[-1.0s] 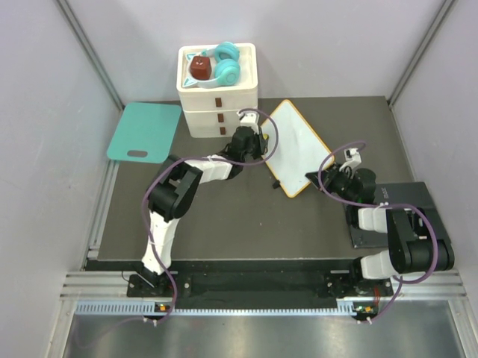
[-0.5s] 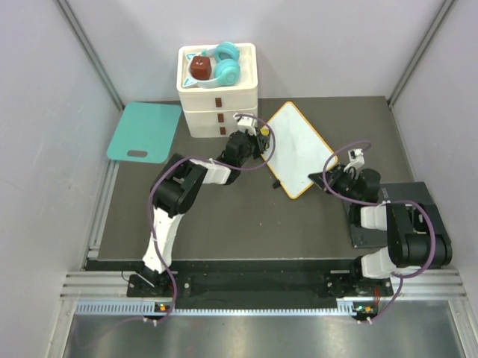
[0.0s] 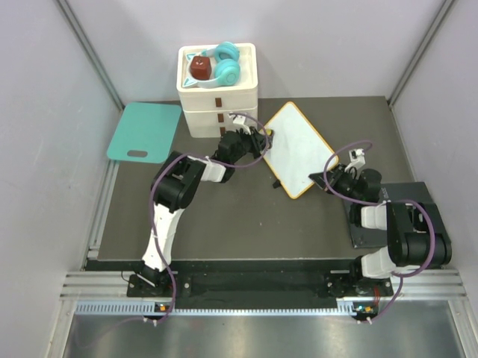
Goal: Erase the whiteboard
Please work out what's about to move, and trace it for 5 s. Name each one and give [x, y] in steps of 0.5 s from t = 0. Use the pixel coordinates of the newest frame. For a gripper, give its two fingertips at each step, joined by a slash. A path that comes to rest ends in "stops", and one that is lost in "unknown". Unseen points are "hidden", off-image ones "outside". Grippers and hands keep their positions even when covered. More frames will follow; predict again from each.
yellow bone-shaped eraser: [267, 136] [267, 142] [265, 135] [265, 135] [267, 138] [266, 139] [267, 130] [264, 136] [272, 138] [284, 142] [285, 149]
robot's left gripper: [267, 137]/[271, 137] [267, 144]/[271, 145] [261, 133]/[265, 134] [267, 137]/[271, 138] [267, 139]/[271, 140] [263, 140]/[267, 141] [264, 130]/[269, 131] [262, 138]/[266, 138] [269, 140]/[274, 141] [283, 144]/[287, 146] [279, 151]/[283, 152]

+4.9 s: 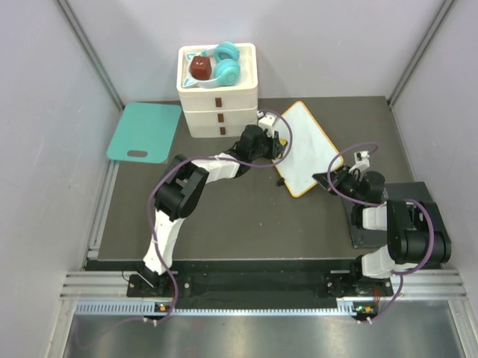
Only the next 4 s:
yellow bone-shaped eraser: [282, 145] [302, 164] [308, 176] [303, 202] [283, 201] [218, 185] [197, 192] stops
robot's left gripper: [279, 147]/[283, 149] [300, 165]/[303, 168] [306, 177]/[310, 180] [300, 200]/[304, 203] [289, 203]/[293, 206] [216, 178]/[221, 178] [196, 192]/[200, 190] [188, 188]/[208, 182] [194, 179]/[217, 174]
robot's right gripper: [314, 175]/[314, 175] [315, 175]/[315, 175] [315, 175]/[315, 175] [315, 175]/[315, 175] [314, 175]/[314, 175] [314, 175]/[314, 175] [312, 175]/[316, 176] [314, 174]/[323, 176] [328, 173]/[348, 177]

